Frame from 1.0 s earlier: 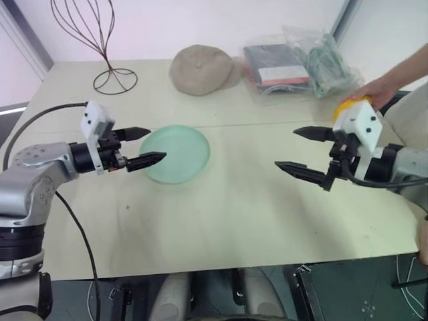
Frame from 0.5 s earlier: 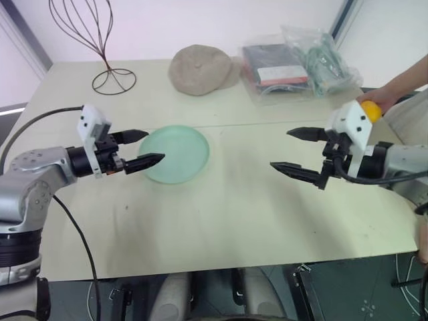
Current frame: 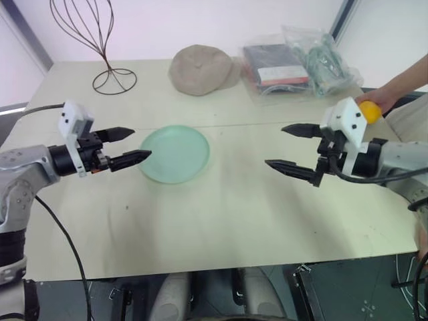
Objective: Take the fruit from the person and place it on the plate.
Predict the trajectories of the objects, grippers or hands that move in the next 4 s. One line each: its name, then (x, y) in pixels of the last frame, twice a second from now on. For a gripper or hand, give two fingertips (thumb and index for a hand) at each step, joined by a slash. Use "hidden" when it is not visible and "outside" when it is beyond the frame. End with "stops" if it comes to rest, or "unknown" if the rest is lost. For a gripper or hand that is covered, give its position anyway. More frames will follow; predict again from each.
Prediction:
yellow mango: (366, 112) (322, 100) (243, 87) (227, 95) (229, 90) (217, 96) (202, 103) (186, 117) (175, 148)
left gripper: (135, 131)/(152, 152) (132, 129)/(149, 149) (132, 128)/(149, 148) (131, 126)/(149, 145) (132, 126)/(151, 146) (128, 128)/(148, 148) (122, 129)/(142, 148) (116, 130)/(138, 149) (113, 132)/(135, 152)
right gripper: (281, 129)/(265, 160) (278, 131)/(262, 162) (276, 126)/(259, 158) (264, 111)/(245, 141) (245, 94)/(222, 120) (229, 98)/(207, 117) (210, 107)/(191, 120) (192, 121)/(175, 128) (179, 148)/(166, 159)
person's hand: (378, 115)/(354, 103) (330, 98)/(307, 92) (241, 81)/(224, 81) (218, 92)/(205, 91) (220, 87)/(208, 86) (263, 99)/(252, 97) (317, 113)/(307, 109) (348, 122)/(339, 117) (343, 119)/(334, 114)

